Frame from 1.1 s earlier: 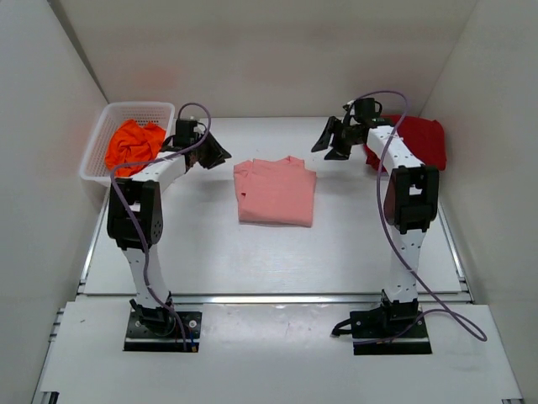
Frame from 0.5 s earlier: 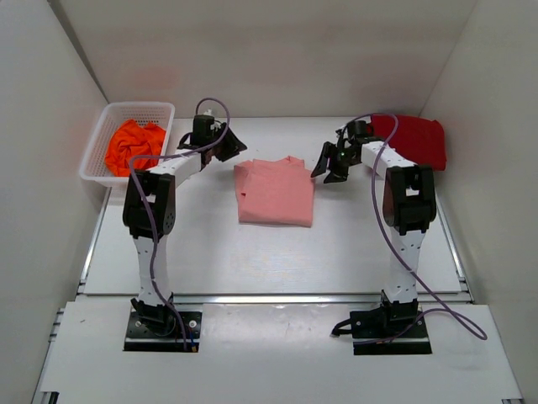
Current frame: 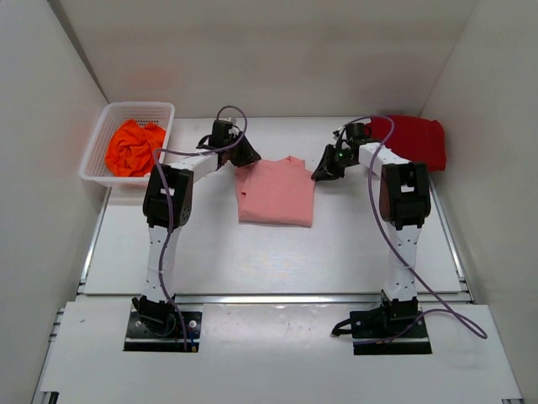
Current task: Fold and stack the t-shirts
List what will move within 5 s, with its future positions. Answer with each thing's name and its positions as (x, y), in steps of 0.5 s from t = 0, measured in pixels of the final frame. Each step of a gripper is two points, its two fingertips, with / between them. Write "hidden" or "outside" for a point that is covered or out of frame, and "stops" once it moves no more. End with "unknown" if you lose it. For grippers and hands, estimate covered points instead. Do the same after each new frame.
folded pink t-shirt: (275, 192) (276, 203) (268, 207) (266, 203) (266, 203) (255, 210) (276, 201) (339, 164) (393, 131) (405, 127) (413, 125)
robot's left gripper: (255, 159)/(261, 156) (252, 171)/(252, 171) (234, 178)/(234, 178) (217, 172)/(224, 167) (218, 193)/(224, 188) (208, 193)/(214, 187) (202, 188)/(207, 183) (203, 189)/(208, 184) (207, 192)/(212, 187) (214, 193)/(219, 188) (216, 194)/(221, 189)
robot's right gripper: (313, 177)/(314, 178) (310, 176)/(310, 176) (296, 174)/(296, 174) (291, 151)/(300, 151) (288, 185)/(301, 185) (272, 198)/(283, 199) (299, 192)/(299, 192) (343, 148)/(344, 148) (412, 112)/(413, 112) (428, 120)/(429, 120) (441, 113)/(444, 112)

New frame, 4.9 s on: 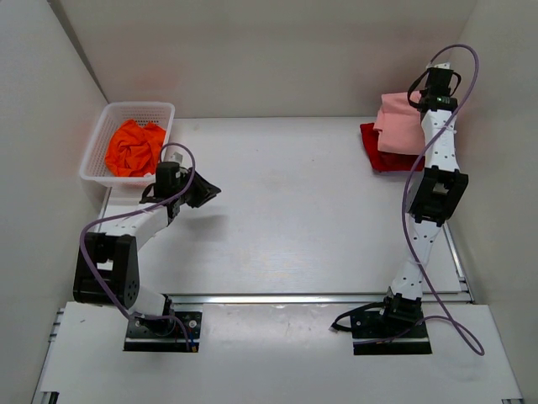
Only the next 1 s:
robot's left gripper: (215, 194)/(221, 189) (219, 195)/(237, 182) (227, 204)/(248, 197)
robot's right gripper: (440, 114)/(441, 114) (420, 110)/(451, 107) (363, 155)/(395, 153)

